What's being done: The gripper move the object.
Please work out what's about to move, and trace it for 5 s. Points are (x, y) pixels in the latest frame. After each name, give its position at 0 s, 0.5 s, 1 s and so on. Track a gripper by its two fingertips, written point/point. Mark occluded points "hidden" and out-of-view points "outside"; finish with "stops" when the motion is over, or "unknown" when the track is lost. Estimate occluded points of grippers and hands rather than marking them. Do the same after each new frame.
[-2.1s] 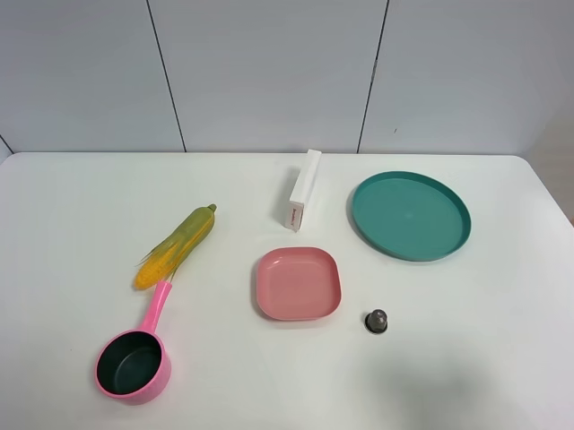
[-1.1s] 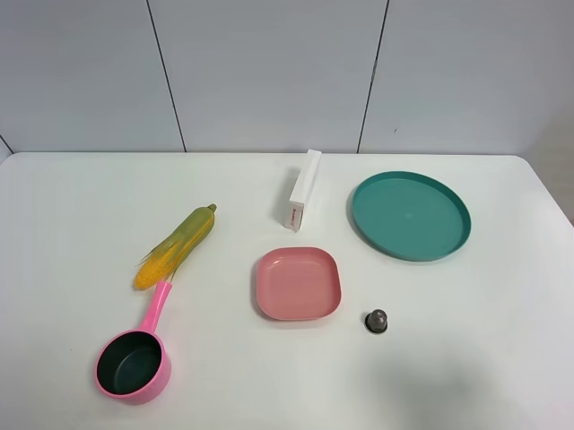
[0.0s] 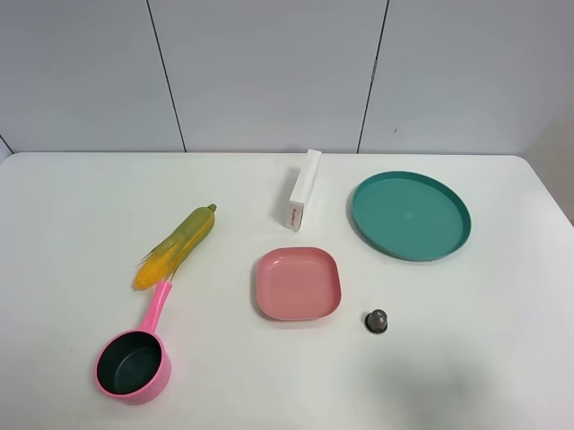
yellow corn cob with green husk: (175, 247) (175, 247) (175, 247) (175, 247) (175, 247) (175, 247) (175, 247) (175, 247) (171, 245) (182, 168) (279, 135)
black robot gripper: outside outside outside outside (161, 194)/(154, 184) (192, 241)/(171, 226) (196, 252)/(169, 234) (197, 260)/(168, 241) (187, 256)/(170, 240) (200, 178)/(179, 162) (300, 140)/(269, 126)

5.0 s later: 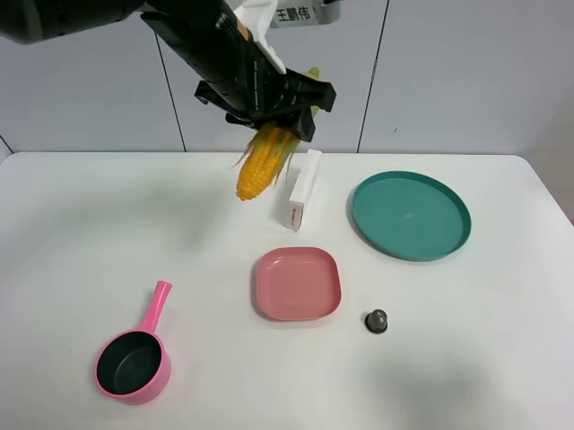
yellow corn cob with green husk: (279, 135) (373, 229) (390, 254) (407, 280) (413, 290) (413, 290) (418, 292) (438, 298) (490, 310) (519, 316) (514, 315)
black robot gripper: (300, 140)/(269, 126) (396, 227)/(362, 216) (411, 253)/(377, 245) (425, 280)/(393, 274) (430, 288)/(398, 285) (430, 286)/(397, 286) (433, 281)/(396, 285) (446, 264)/(395, 279) (461, 242)/(424, 243) (456, 197)/(434, 191) (353, 108)/(342, 99)

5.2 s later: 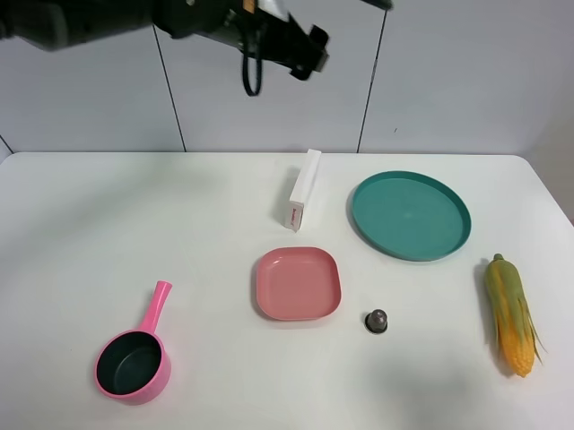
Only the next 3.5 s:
black robot gripper: (309, 76)/(301, 65) (112, 27)/(105, 20) outside outside outside outside outside outside

